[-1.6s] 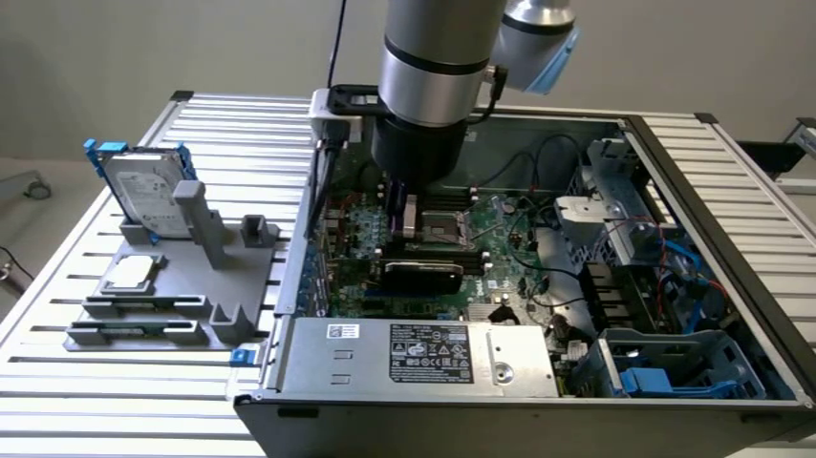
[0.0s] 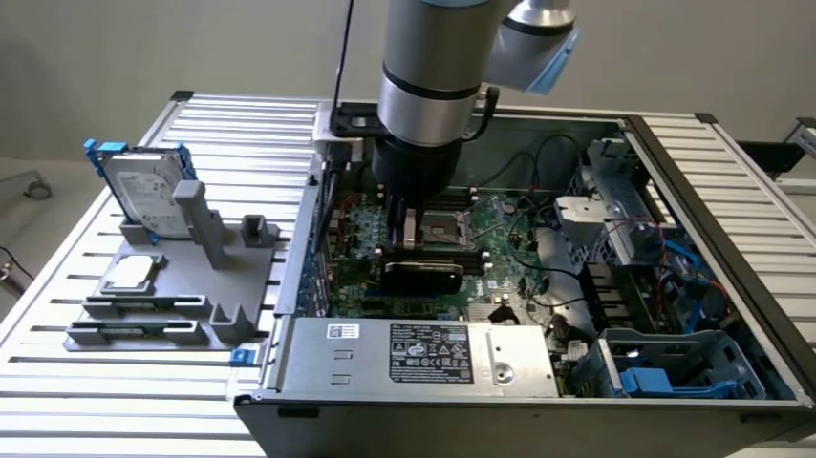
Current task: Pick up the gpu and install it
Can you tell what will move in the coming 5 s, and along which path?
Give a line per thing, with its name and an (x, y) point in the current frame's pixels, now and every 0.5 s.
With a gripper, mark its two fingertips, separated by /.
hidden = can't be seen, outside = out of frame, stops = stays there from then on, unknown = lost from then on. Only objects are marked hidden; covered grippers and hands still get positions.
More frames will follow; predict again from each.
gripper: (395, 254)/(395, 254) (395, 255)/(395, 255) (395, 256)/(395, 256) (395, 256)/(395, 257) (395, 257)/(395, 257) (395, 258)/(395, 258) (395, 259)/(395, 259) (394, 259)/(395, 260) (395, 253)/(395, 254) (389, 250)/(389, 250) (379, 247)/(379, 247)

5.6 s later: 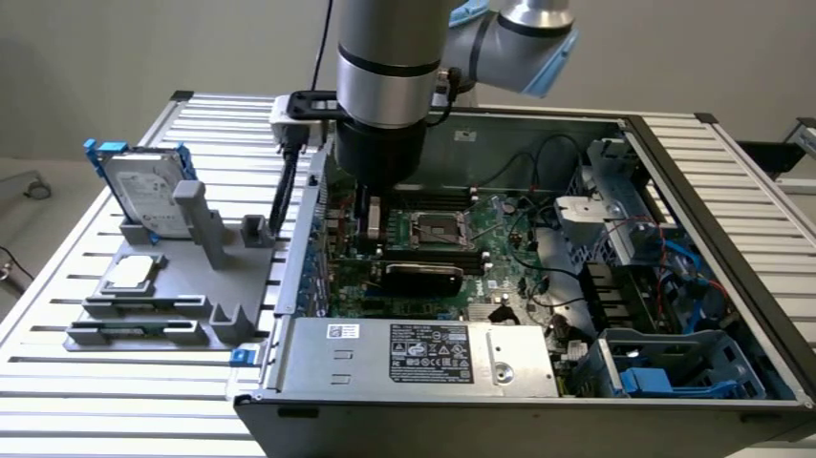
gripper: (366, 249)/(366, 250) (357, 254)/(357, 255) (354, 256)/(354, 257) (350, 257)/(350, 257) (346, 257)/(346, 257) (344, 256)/(344, 257) (342, 255)/(342, 255) (340, 254)/(340, 254) (340, 252)/(340, 253) stops

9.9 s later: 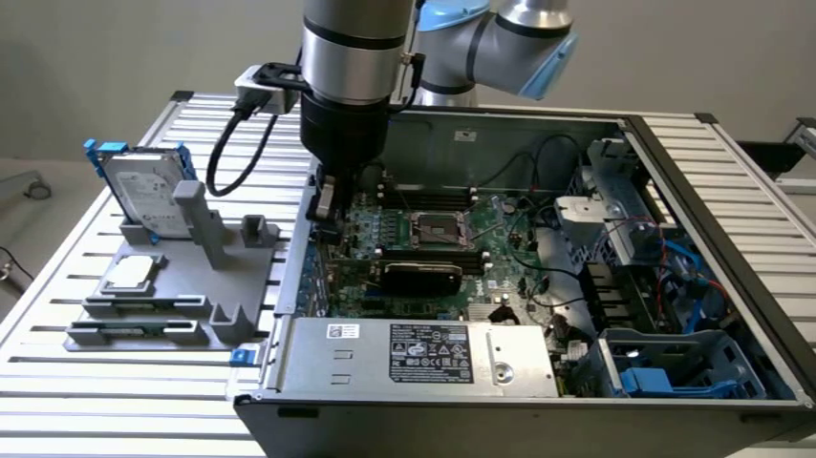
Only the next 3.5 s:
gripper: (332, 240)/(332, 240) (332, 240)/(332, 240) (332, 240)/(332, 241) (332, 240)/(332, 240) (333, 235)/(333, 236) (348, 234)/(348, 234) (366, 234)/(366, 235) (384, 235)/(384, 235)

